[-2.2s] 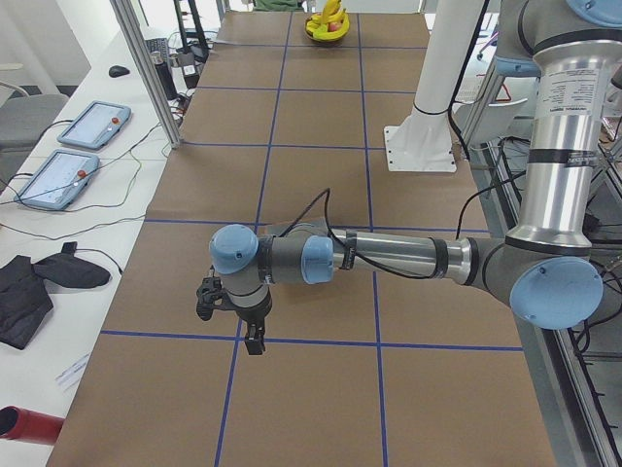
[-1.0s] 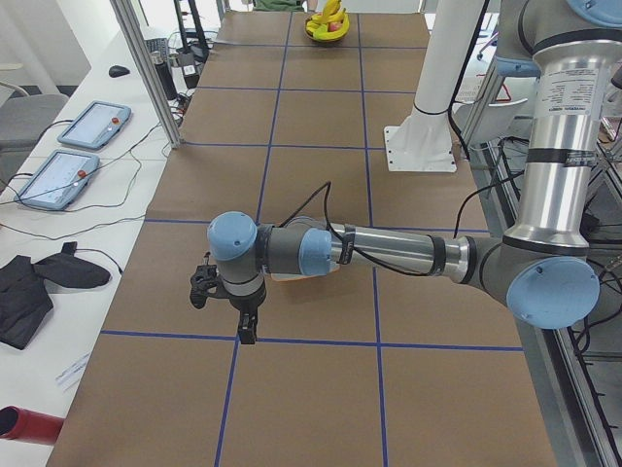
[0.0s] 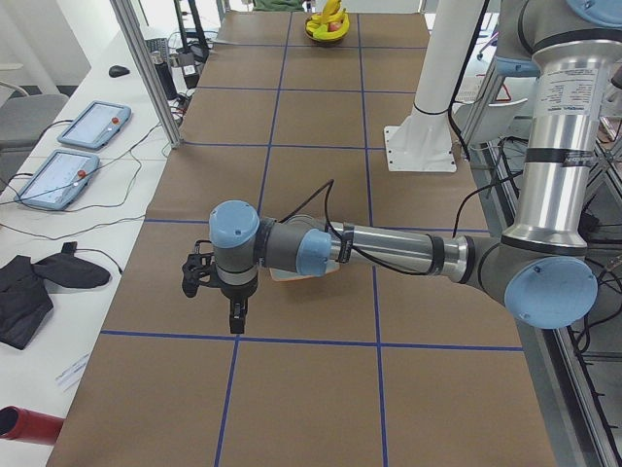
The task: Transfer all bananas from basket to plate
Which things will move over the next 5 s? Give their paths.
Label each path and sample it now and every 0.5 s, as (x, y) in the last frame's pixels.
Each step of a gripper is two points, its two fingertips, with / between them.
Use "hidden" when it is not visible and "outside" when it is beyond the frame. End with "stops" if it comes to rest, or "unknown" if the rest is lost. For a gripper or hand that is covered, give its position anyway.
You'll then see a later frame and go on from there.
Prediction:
robot's left gripper: (239, 328)/(243, 293) (239, 328)/(243, 294) (240, 329)/(244, 294) (240, 328)/(244, 294) (243, 319)/(246, 284) (248, 317)/(251, 282) (248, 316)/(251, 281) stops
robot's right gripper: (311, 8)/(308, 2) (319, 10)/(314, 5) (323, 9)/(317, 3) (330, 7)/(324, 2) (331, 6)/(325, 0) (331, 6)/(325, 1) (332, 7)/(327, 2) (333, 8)/(329, 3) (333, 8)/(330, 5) (332, 8)/(329, 6) (329, 6)/(326, 3)

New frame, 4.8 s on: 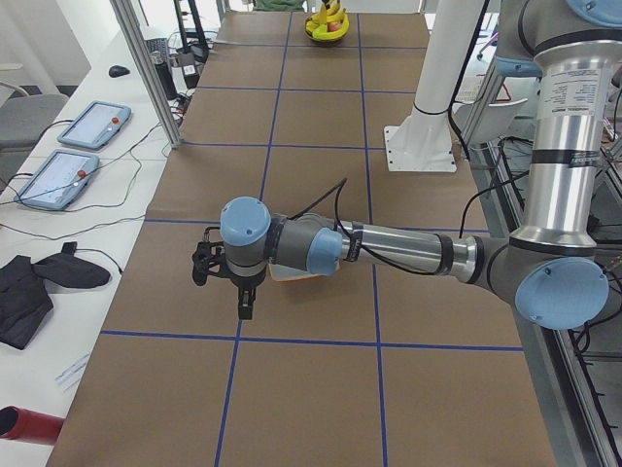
yellow banana: (325, 10) hidden hidden hidden (273, 29) (276, 55) (278, 76) (277, 78) (276, 79) (270, 79) (267, 79)
robot's left gripper: (247, 312)/(251, 277) (247, 312)/(251, 277) (247, 312)/(251, 277) (237, 302)/(240, 268) (203, 280)/(205, 246) (209, 222)/(206, 194) (221, 167)/(214, 141) (242, 132)/(229, 108) (251, 123)/(235, 101) (260, 122)/(243, 103) (265, 109)/(248, 91)
robot's right gripper: (330, 8)/(327, 5) outside outside outside (279, 29)/(278, 25) (282, 61)/(282, 59) (285, 68)/(285, 67) (286, 66)/(286, 66) (285, 72)/(285, 72) (278, 74)/(277, 73) (276, 75)/(276, 74)

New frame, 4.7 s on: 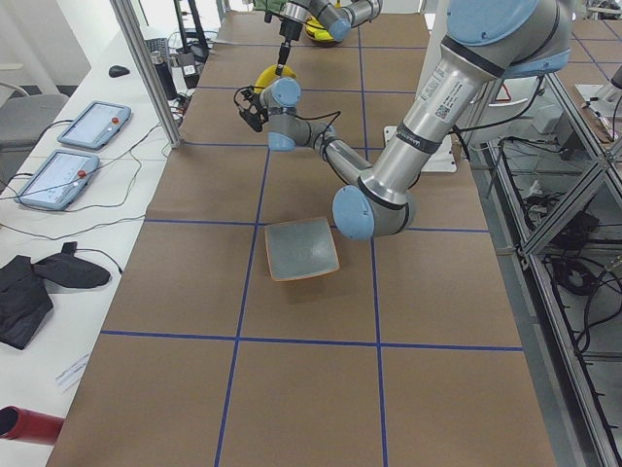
robot's left gripper: (263, 118)/(246, 100) (265, 107)/(247, 89) (270, 104)/(254, 87) (278, 100)/(262, 82) (280, 97)/(263, 80) (279, 96)/(263, 79) (279, 94)/(263, 76) (279, 94)/(263, 77) (276, 91)/(264, 79) stops

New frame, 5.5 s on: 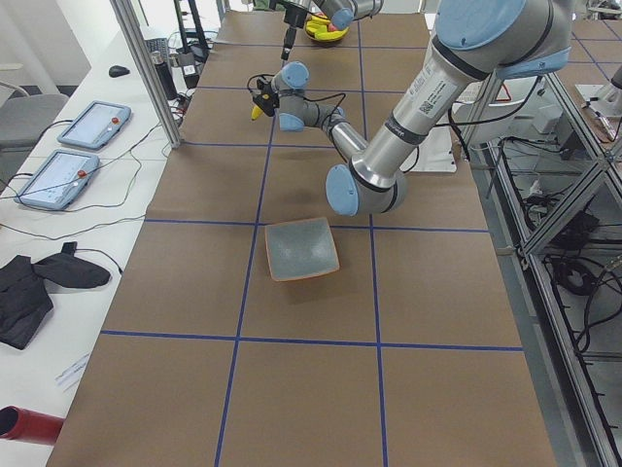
yellow banana: (268, 97) (272, 115) (275, 142) (280, 187) (286, 219) (297, 236) (301, 244) (302, 247) stops
robot's left gripper: (270, 102)/(263, 94) (271, 118)/(264, 110) (274, 146)/(268, 138) (277, 195)/(272, 188) (288, 230)/(284, 224) (296, 241)/(293, 236) (297, 245)/(293, 238) (288, 236)/(283, 225) (257, 212)/(252, 197) (247, 200)/(243, 184) (244, 201)/(240, 184)
robot's right gripper: (283, 60)/(282, 60) (274, 48)/(275, 46) (270, 44)/(270, 36) (277, 45)/(276, 34) (279, 44)/(278, 34) (279, 45)/(278, 34) (279, 45)/(278, 34) (278, 42)/(277, 31) (281, 30)/(279, 18) (296, 15)/(293, 3) (319, 17)/(316, 7)

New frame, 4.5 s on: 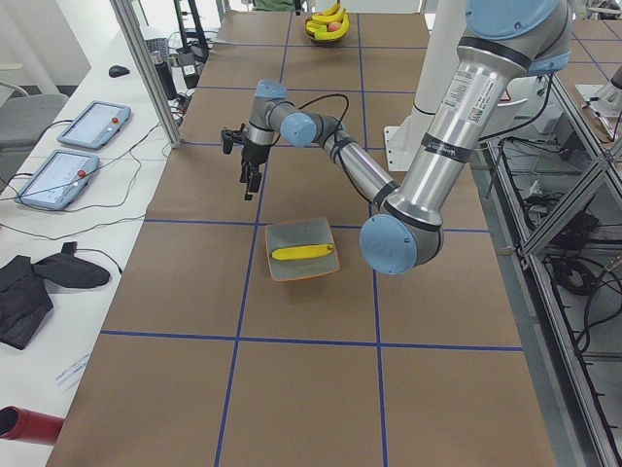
robot's left gripper: (247, 200)/(243, 184) (244, 202)/(240, 185) (240, 206)/(236, 189) (238, 211)/(234, 194) stops
robot's right gripper: (297, 14)/(294, 3) (320, 17)/(317, 7) (332, 19)/(328, 10) (334, 22)/(330, 14) (337, 23)/(333, 15) (342, 24)/(339, 17) (344, 26)/(341, 19) stops

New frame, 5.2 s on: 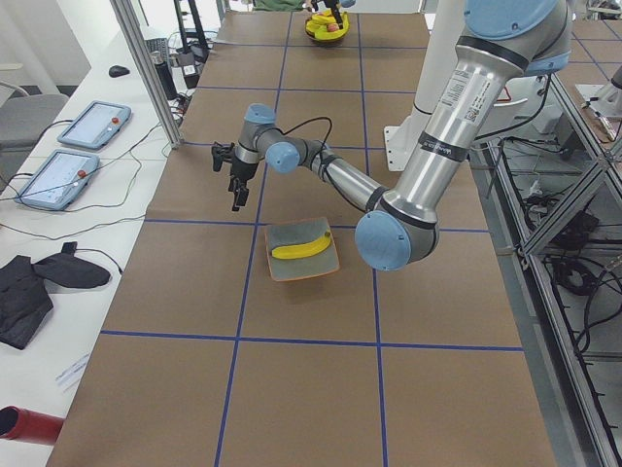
yellow banana: (332, 33) (332, 33) (332, 33) (332, 33) (332, 32) (332, 31) (330, 30) (328, 29) (308, 28) (292, 41) (284, 58)
robot's left gripper: (234, 211)/(231, 193) (234, 211)/(231, 193) (235, 210)/(232, 192) (235, 210)/(232, 192) (235, 209)/(232, 191) (236, 209)/(232, 191) (236, 209)/(232, 191) (236, 210)/(233, 192) (236, 209)/(233, 191) (233, 199)/(230, 180) (233, 178)/(229, 156)
robot's right gripper: (343, 28)/(339, 22) (343, 29)/(340, 22) (344, 30)/(341, 24) (346, 30)/(343, 25) (347, 31)/(345, 27) (347, 31)/(345, 28) (345, 30)/(344, 28) (342, 27)/(340, 25) (326, 25)/(324, 22) (303, 36)/(301, 33) (301, 57)/(299, 54)

